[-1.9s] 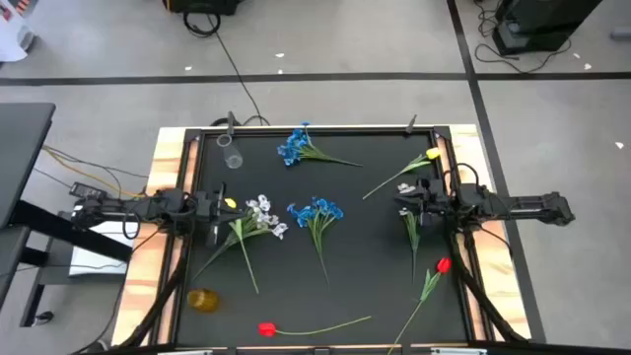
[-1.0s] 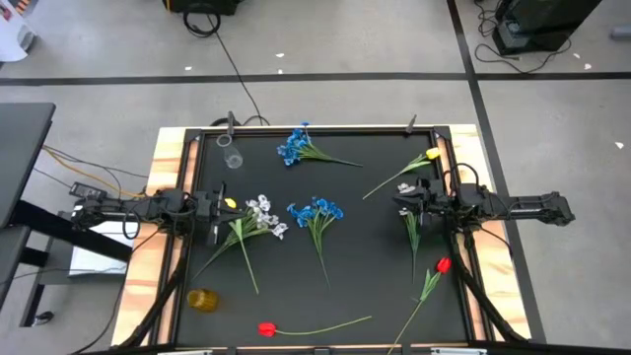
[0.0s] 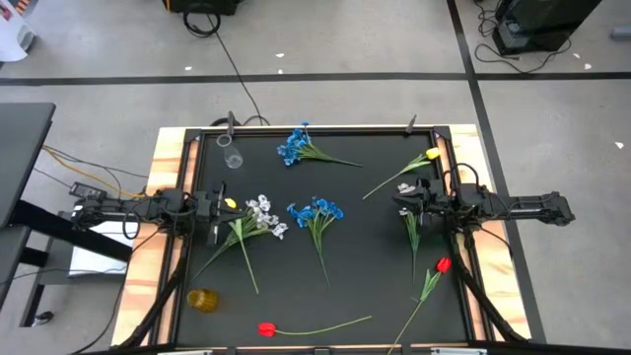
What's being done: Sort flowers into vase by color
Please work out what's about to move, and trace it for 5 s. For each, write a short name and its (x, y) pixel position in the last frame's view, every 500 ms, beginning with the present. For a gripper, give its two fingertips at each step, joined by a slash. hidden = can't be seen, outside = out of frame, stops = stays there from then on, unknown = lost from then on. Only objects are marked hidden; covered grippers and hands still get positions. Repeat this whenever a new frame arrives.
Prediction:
left gripper: (246, 212)/(246, 215) (245, 210)/(245, 213) (243, 190)/(243, 193) (238, 184)/(239, 187) (236, 194)/(236, 197) (246, 200)/(246, 203) (243, 181)/(243, 184) (237, 160)/(237, 172) (236, 152)/(236, 168) (236, 148)/(236, 165) (236, 145)/(237, 164)
right gripper: (393, 197)/(393, 200) (393, 197)/(393, 200) (393, 197)/(393, 200) (396, 194)/(396, 197) (411, 175)/(410, 178) (410, 181)/(409, 184) (400, 176)/(399, 180) (377, 164)/(376, 167) (377, 176)/(375, 184) (383, 194)/(381, 209) (391, 213)/(395, 227)

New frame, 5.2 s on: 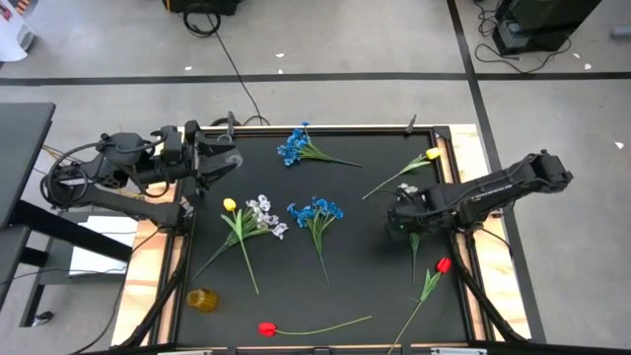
white flower bunch: (414, 219) (414, 219) (414, 219) (410, 220) (396, 216) (372, 197) (354, 170) (345, 144) (305, 126) (281, 125) (261, 129)
right gripper: (396, 221)/(406, 231) (402, 226)/(420, 230) (406, 229)/(421, 231) (409, 231)/(414, 232) (395, 229)/(399, 230) (368, 217)/(371, 219) (347, 194)/(348, 197) (335, 171)/(335, 175) (299, 153)/(299, 156) (279, 152)/(279, 155) (263, 155)/(263, 159)

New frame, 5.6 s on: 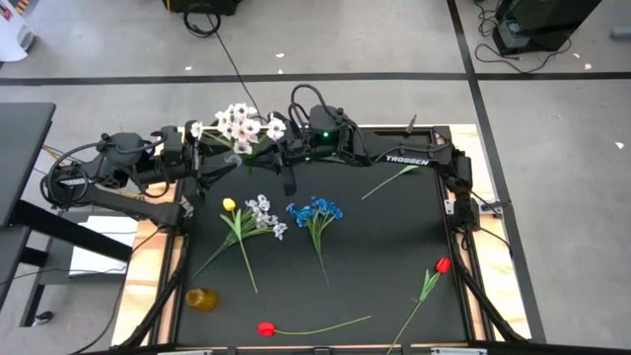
white flower bunch: (238, 133) (235, 133) (237, 127) (238, 124) (233, 124) (226, 122) (219, 120) (216, 120) (218, 119) (231, 112) (228, 102)
left gripper: (237, 145)/(238, 164) (232, 138)/(234, 155) (229, 135)/(233, 150) (238, 137)/(243, 150) (239, 140)/(242, 146) (237, 137)/(239, 141) (236, 134)/(237, 137) (233, 133)/(234, 136) (234, 132)/(235, 135) (240, 129)/(241, 132) (233, 116)/(235, 119)
right gripper: (244, 160)/(244, 163) (242, 160)/(242, 163) (241, 157)/(241, 160) (240, 156)/(240, 159) (239, 153)/(240, 162) (256, 144)/(257, 157) (288, 133)/(289, 145) (339, 119)/(339, 127) (352, 118)/(352, 124) stops

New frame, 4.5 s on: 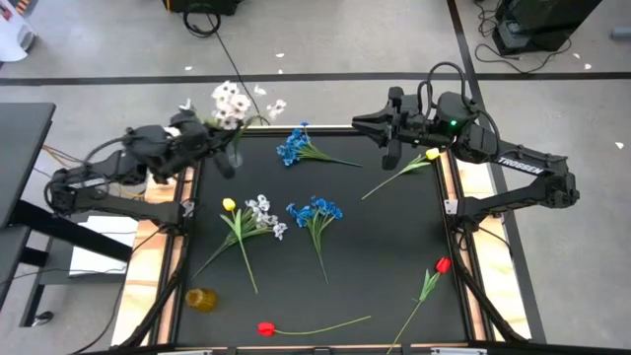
white flower bunch: (231, 112) (228, 102) (208, 104) (189, 93) (198, 100) (208, 107) (214, 112) (216, 114) stops
left gripper: (240, 129)/(241, 132) (233, 116)/(235, 119) (219, 115)/(221, 118) (196, 105)/(199, 106) (203, 111)/(206, 113) (211, 117)/(214, 119) (215, 121)/(219, 123) (214, 122)/(222, 127) (213, 123)/(225, 130) (204, 119)/(222, 132) (201, 118)/(215, 135)

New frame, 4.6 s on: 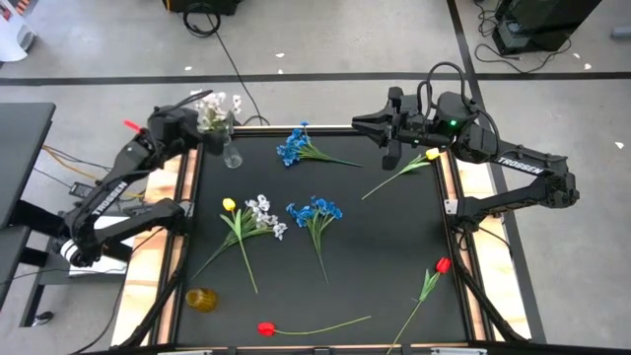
left gripper: (202, 118)/(220, 132) (201, 117)/(214, 136) (228, 119)/(234, 137) (245, 119)/(246, 139) (273, 110)/(268, 134) (289, 126)/(284, 151) (298, 138)/(295, 162) (298, 142)/(298, 164) (297, 147)/(296, 166) stops
right gripper: (352, 118)/(352, 124) (352, 118)/(352, 124) (352, 118)/(352, 124) (352, 118)/(352, 124) (352, 118)/(352, 124) (350, 122)/(350, 129) (349, 140)/(351, 149) (365, 162)/(372, 174) (390, 159)/(402, 170) (399, 160)/(410, 171) (404, 162)/(413, 172)

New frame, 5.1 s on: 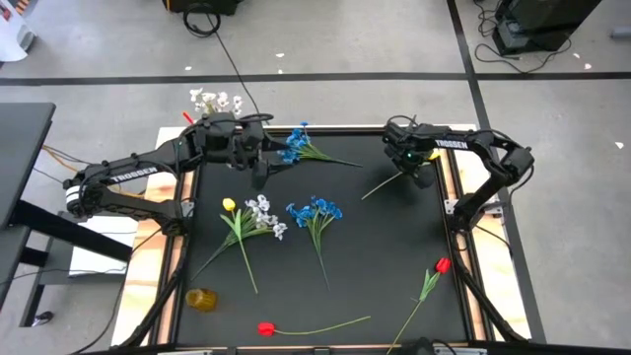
yellow tulip: (406, 171) (406, 172) (395, 161) (361, 130) (332, 127) (306, 133) (295, 134) (292, 130) (278, 121) (265, 116) (256, 114)
left gripper: (292, 147)/(294, 165) (292, 148)/(294, 166) (292, 147)/(294, 165) (292, 145)/(297, 163) (292, 141)/(297, 158) (293, 135)/(297, 152) (295, 138)/(297, 147) (294, 136)/(294, 140) (282, 128)/(282, 131) (270, 123)/(270, 126) (260, 120)/(260, 123)
right gripper: (405, 163)/(413, 172) (408, 167)/(411, 170) (396, 155)/(399, 158) (357, 134)/(358, 137) (329, 135)/(329, 138) (305, 143)/(305, 146) (295, 145)/(295, 149) (297, 139)/(297, 148) (336, 126)/(336, 138) (364, 118)/(364, 129) (370, 116)/(370, 123)

